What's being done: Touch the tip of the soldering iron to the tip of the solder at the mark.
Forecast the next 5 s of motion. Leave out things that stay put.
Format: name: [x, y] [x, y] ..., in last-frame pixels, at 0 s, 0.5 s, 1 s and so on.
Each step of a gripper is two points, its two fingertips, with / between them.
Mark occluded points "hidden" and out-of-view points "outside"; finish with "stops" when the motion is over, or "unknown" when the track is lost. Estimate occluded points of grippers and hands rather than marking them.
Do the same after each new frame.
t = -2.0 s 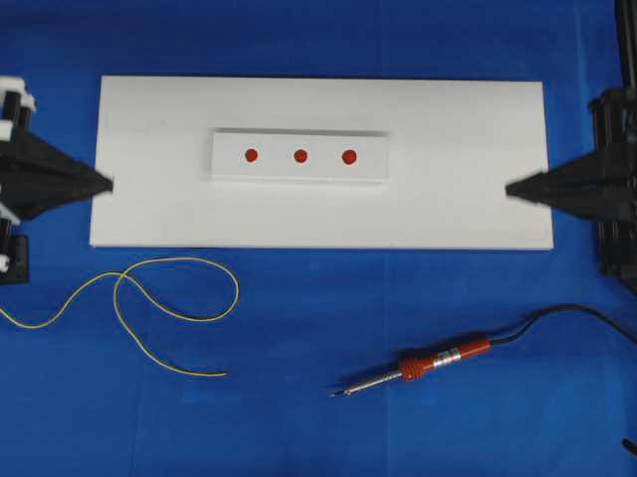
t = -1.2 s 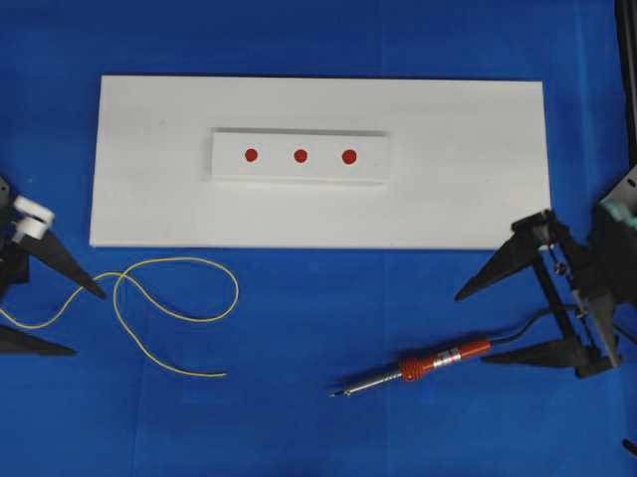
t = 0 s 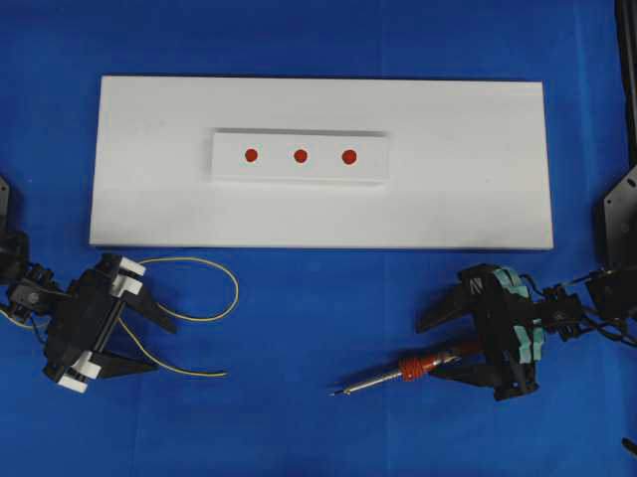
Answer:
red-handled soldering iron: [415, 368] [416, 370] [417, 372] [412, 337] [406, 268] [406, 154] [407, 152] [407, 152] [393, 150] [374, 146] [348, 152]
yellow solder wire: [141, 307] [140, 311] [138, 315] [136, 301] [134, 273] [130, 230] [132, 229] stops
robot's left gripper: [168, 333]/[146, 374] [152, 367]/[149, 372] [159, 379]/[155, 384] [145, 377]/[142, 383] [181, 265]/[181, 272] [186, 180]/[187, 185] [197, 178]/[199, 183] [208, 181]/[210, 187] stops
robot's right gripper: [439, 378]/[427, 331] [436, 365]/[433, 357] [432, 371]/[430, 363] [440, 363]/[438, 354] [419, 267]/[419, 258] [420, 164]/[423, 157] [422, 164]/[424, 157] [422, 164]/[424, 157] [413, 164]/[416, 156] [388, 158]/[390, 151] [357, 164]/[360, 156]

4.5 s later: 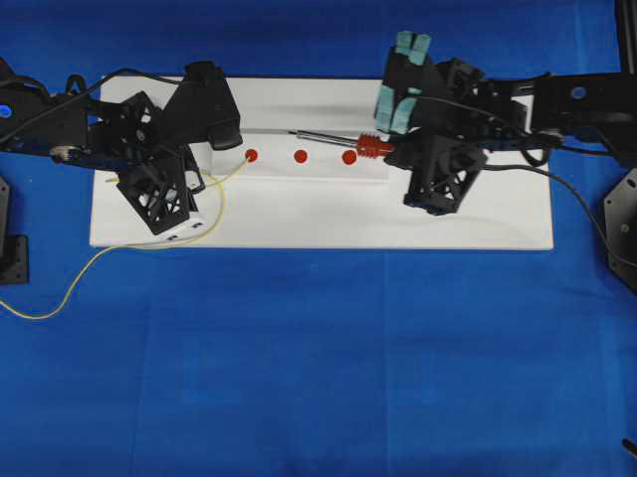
red-handled soldering iron: [373, 146] [347, 152] [336, 156] [334, 159] [333, 161] [332, 162] [332, 163] [331, 163] [331, 163] [331, 163] [337, 158]
robot's left gripper: [205, 183]/[207, 188] [207, 181]/[209, 186] [207, 181]/[209, 186] [207, 181]/[209, 186] [206, 181]/[208, 186] [208, 181]/[210, 186] [208, 181]/[210, 186] [208, 182]/[210, 187] [208, 181]/[210, 187] [172, 179]/[174, 184] [170, 182]/[173, 187]
robot's right gripper: [387, 158]/[390, 151] [357, 164]/[359, 156] [348, 172]/[351, 164] [347, 171]/[350, 163] [347, 171]/[350, 164] [347, 172]/[350, 164] [347, 173]/[349, 165] [347, 173]/[349, 165] [347, 173]/[349, 166] [347, 173]/[349, 166] [353, 168]/[355, 161]

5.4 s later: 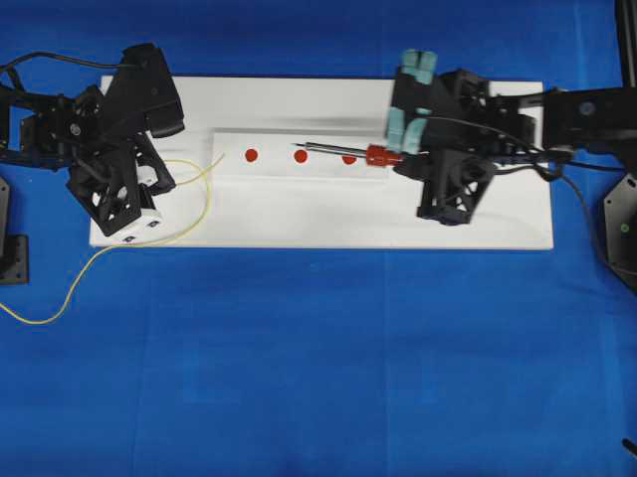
red-handled soldering iron: [380, 156] [391, 157] [395, 150] [391, 155] [387, 159] [383, 164] stops
yellow solder wire: [125, 228] [129, 227] [149, 222] stops
robot's left gripper: [174, 182]/[176, 187] [188, 179]/[190, 185] [256, 181]/[258, 186] stops
robot's right gripper: [397, 168]/[399, 160] [407, 169]/[409, 161] [410, 163]/[413, 155] [411, 162]/[414, 154] [405, 170]/[407, 162] [401, 175]/[404, 167] [397, 174]/[399, 167] stops

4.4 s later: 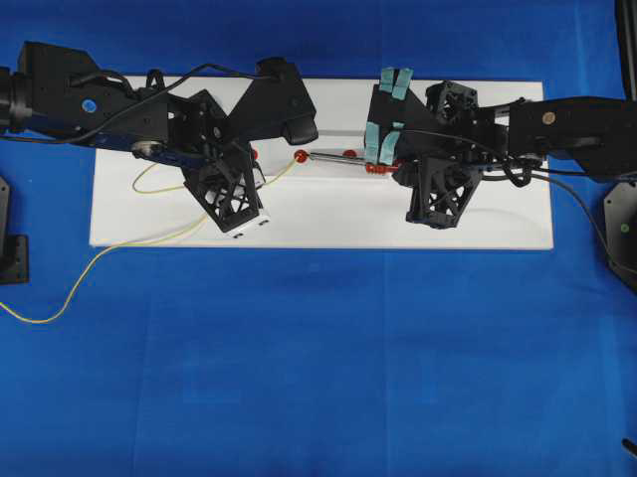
red-handled soldering iron: [378, 165] [378, 165] [378, 165] [378, 165] [378, 165] [405, 161] [441, 156] [442, 154] [444, 153] [445, 153] [445, 158]
yellow solder wire: [151, 221] [151, 221] [151, 221] [148, 222] [142, 223] [139, 224] [142, 223] [162, 221] [171, 220] stops
robot's left gripper: [260, 184]/[262, 189] [260, 184]/[263, 189] [260, 184]/[263, 189] [260, 184]/[262, 188] [224, 172]/[226, 178] [224, 175]/[226, 180] [225, 175]/[227, 181] [280, 181]/[282, 187] [316, 193]/[318, 198] [317, 185]/[319, 190] [314, 186]/[316, 191]
robot's right gripper: [395, 174]/[398, 167] [395, 174]/[398, 167] [396, 174]/[398, 167] [396, 175]/[398, 167] [396, 174]/[398, 167] [405, 169]/[408, 161] [458, 169]/[461, 161] [458, 167]/[461, 160] [459, 163]/[462, 156] [462, 165]/[464, 157] [460, 170]/[463, 162]

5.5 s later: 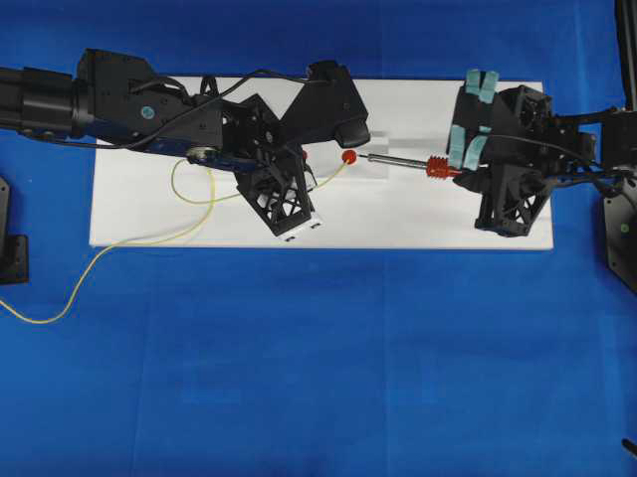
red-handled soldering iron: [441, 168] [430, 170] [430, 170] [430, 170] [430, 169] [430, 169] [430, 169] [430, 169] [430, 169] [430, 169] [454, 160]
yellow solder wire: [173, 220] [173, 220] [173, 220] [173, 220] [173, 220] [173, 220] [173, 220] [173, 220] [171, 219] [157, 222] [151, 224]
robot's left gripper: [313, 186]/[316, 191] [314, 186]/[316, 191] [314, 186]/[316, 191] [313, 186]/[316, 191] [313, 186]/[315, 191] [314, 186]/[316, 191] [313, 187]/[315, 191] [313, 186]/[315, 191] [307, 183]/[309, 188] [270, 179]/[272, 184] [255, 184]/[257, 189]
robot's right gripper: [458, 179]/[460, 171] [448, 181]/[450, 174] [448, 182]/[450, 174] [449, 181]/[451, 173] [449, 180]/[452, 173] [449, 180]/[452, 173] [449, 180]/[452, 173] [449, 180]/[452, 173] [449, 180]/[452, 173] [449, 180]/[452, 173] [469, 173]/[472, 165]

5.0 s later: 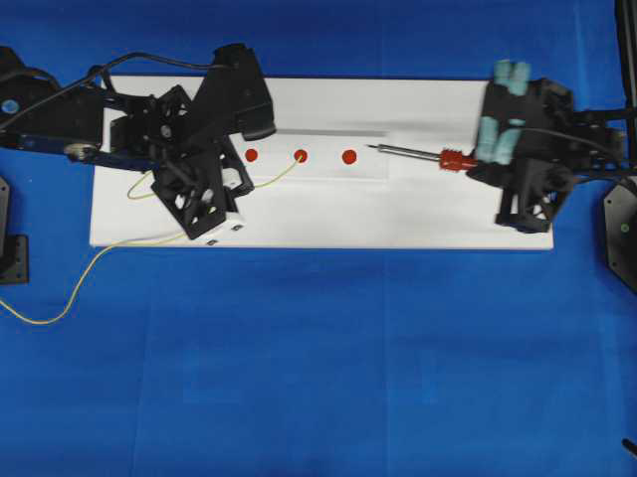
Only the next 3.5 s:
red-handled soldering iron: [455, 160] [457, 206] [458, 251] [443, 313] [426, 355] stops
yellow solder wire: [151, 224] [146, 250] [141, 277] [141, 300] [143, 312] stops
robot's left gripper: [255, 184]/[257, 190] [239, 190]/[241, 195] [213, 262]/[214, 268] [191, 358]/[190, 364] [194, 378]/[193, 384] [191, 348]/[181, 409] [172, 306]/[156, 370] [112, 189]/[95, 261]
robot's right gripper: [470, 172]/[473, 165] [493, 172]/[495, 164] [479, 234]/[480, 226] [465, 327]/[464, 318] [438, 363]/[437, 355] [436, 392]/[428, 331] [439, 318]/[433, 252] [509, 210]/[514, 140]

